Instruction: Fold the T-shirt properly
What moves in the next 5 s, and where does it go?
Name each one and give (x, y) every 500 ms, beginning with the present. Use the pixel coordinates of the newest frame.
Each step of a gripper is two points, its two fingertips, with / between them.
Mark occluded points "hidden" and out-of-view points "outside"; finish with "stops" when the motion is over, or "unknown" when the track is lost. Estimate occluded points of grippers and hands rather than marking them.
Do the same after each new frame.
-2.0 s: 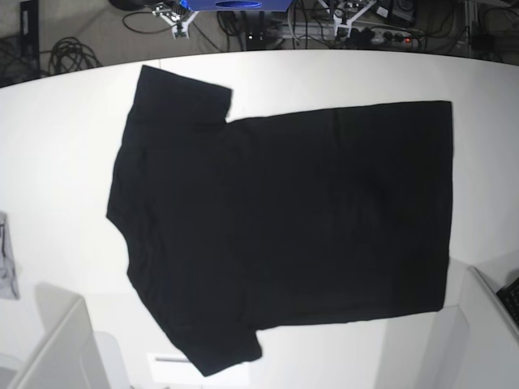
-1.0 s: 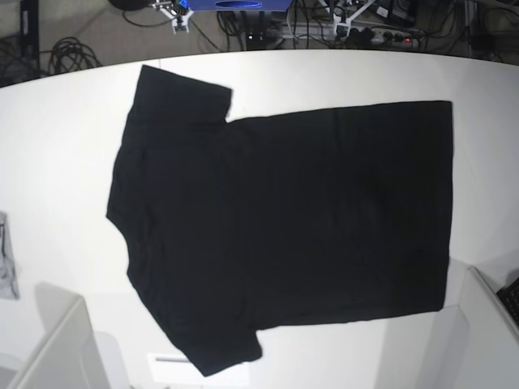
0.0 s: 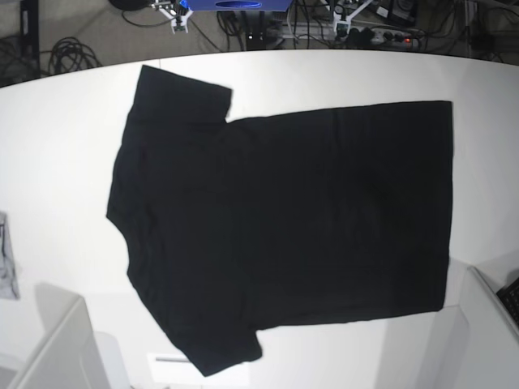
robot's left gripper: (336, 3)/(335, 2) (335, 2)/(335, 2) outside outside outside (413, 10)/(413, 10) (429, 35)/(428, 35) (458, 56)/(443, 57) (482, 58)/(460, 63) (475, 64)/(454, 69) (472, 74)/(451, 79)
robot's right gripper: (186, 0)/(186, 0) outside outside outside outside (120, 13)/(119, 13) (69, 47)/(69, 47) (105, 94)/(104, 94) (103, 99)/(102, 99) (117, 119)/(106, 119) (120, 137)/(120, 136)

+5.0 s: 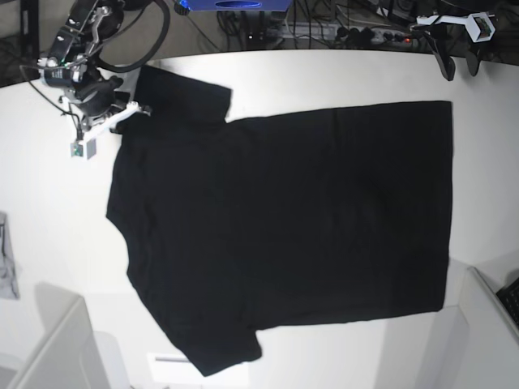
robot's left gripper: (472, 74)/(451, 79) (474, 77)/(453, 82) (475, 76)/(454, 81) (474, 75)/(453, 80) (464, 77)/(464, 77) (500, 87)/(494, 90) (513, 88)/(509, 90) (512, 86)/(509, 87) (513, 78)/(484, 92) (491, 81)/(462, 96) (465, 108)/(439, 117)
robot's right gripper: (120, 137)/(120, 136) (108, 144)/(108, 144) (123, 139)/(122, 139) (113, 141)/(113, 141) (114, 147)/(113, 145) (124, 148)/(111, 128) (125, 132)/(108, 117) (156, 129)/(137, 116) (149, 115)/(149, 115) stops

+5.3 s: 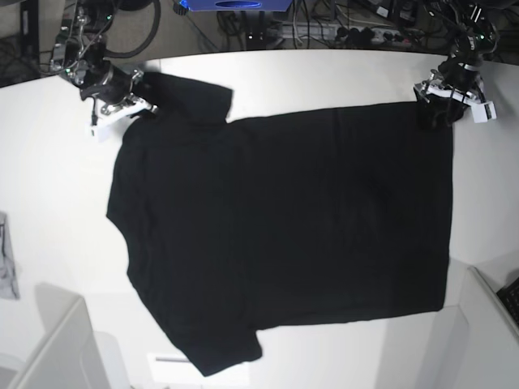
black T-shirt: (274, 217) (274, 217) (277, 207) (277, 195) (278, 193) (280, 198) (282, 203) (285, 210) (289, 216) (292, 222) (295, 227)
robot's left gripper: (448, 121)/(424, 129) (435, 119)/(434, 120) (441, 106)/(440, 106) (444, 93)/(443, 93) (438, 99)/(437, 100) (450, 111)/(450, 111) (455, 118)/(454, 119) (467, 125)/(466, 126) (473, 127)/(472, 128) (479, 132)/(479, 133) (480, 144)/(479, 144)
robot's right gripper: (150, 116)/(150, 115) (149, 116)/(149, 116) (145, 101)/(145, 101) (135, 94)/(135, 93) (143, 121)/(143, 121) (145, 146)/(145, 146) (145, 172)/(144, 172) (146, 189)/(146, 189) (148, 202)/(147, 202) (164, 212)/(164, 211) (178, 207)/(178, 206)

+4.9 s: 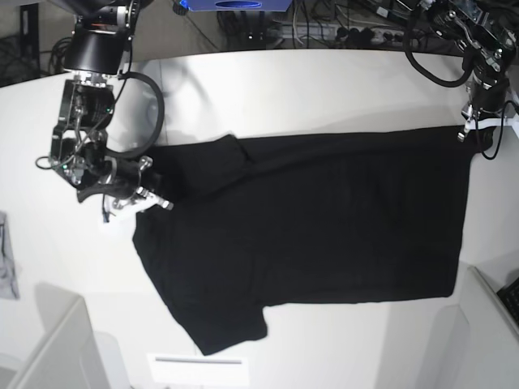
robot's left gripper: (480, 144)/(479, 144) (480, 141)/(479, 142) (476, 161)/(476, 162) (474, 167)/(474, 168) (476, 179)/(473, 184) (495, 179)/(479, 199) (500, 128)/(495, 133) (497, 128)/(474, 154) (493, 148)/(477, 176) (482, 158)/(468, 179) (483, 157)/(469, 179)
robot's right gripper: (169, 208)/(169, 208) (180, 213)/(179, 213) (178, 216)/(178, 216) (176, 216)/(175, 216) (176, 218)/(173, 216) (153, 231)/(136, 215) (133, 181)/(119, 162) (139, 170)/(124, 147) (138, 166)/(124, 144) (147, 169)/(135, 145) (145, 173)/(135, 149)

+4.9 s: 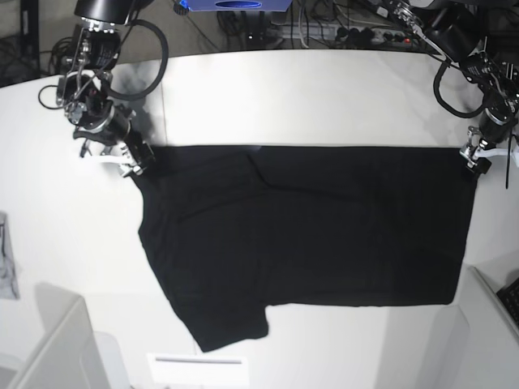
black T-shirt: (296, 232) (296, 232) (294, 227) (291, 216) (286, 194) (281, 175) (278, 165) (277, 159) stops
robot's left gripper: (483, 157)/(469, 179) (481, 158)/(470, 175) (472, 162)/(471, 163) (475, 141)/(474, 142) (472, 111)/(471, 112) (459, 98)/(457, 99) (458, 86)/(457, 87) (461, 83)/(456, 86) (517, 74)/(495, 93) (517, 109)/(517, 109) outside
robot's right gripper: (146, 173)/(135, 149) (143, 170)/(135, 153) (142, 160)/(142, 159) (137, 143)/(136, 142) (120, 119)/(119, 118) (112, 101)/(111, 99) (103, 87)/(102, 86) (103, 90)/(101, 86) (88, 88)/(80, 68) (98, 187)/(81, 173) (134, 260)/(111, 246)

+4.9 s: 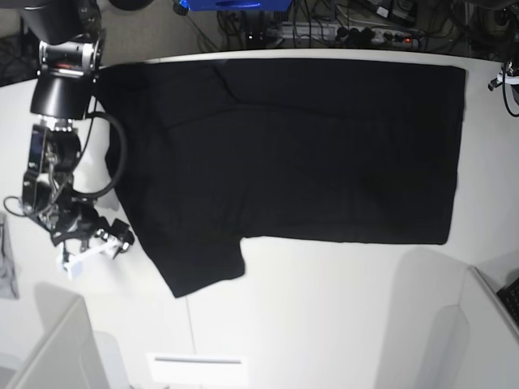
robot's left gripper: outside outside (517, 90)/(517, 90) outside outside/(495, 176) (501, 220)/(466, 230) (463, 244)/(429, 254) (460, 234)/(425, 241) (465, 233)/(430, 242) (474, 237)/(439, 246) (461, 235)/(427, 244)
robot's right gripper: (125, 249)/(106, 237) (146, 273)/(121, 262) (172, 266)/(151, 261) (162, 259)/(162, 259) (162, 260)/(161, 260) (164, 260)/(164, 260) (164, 261)/(163, 261) (164, 261)/(163, 261) (159, 261)/(159, 260) stops

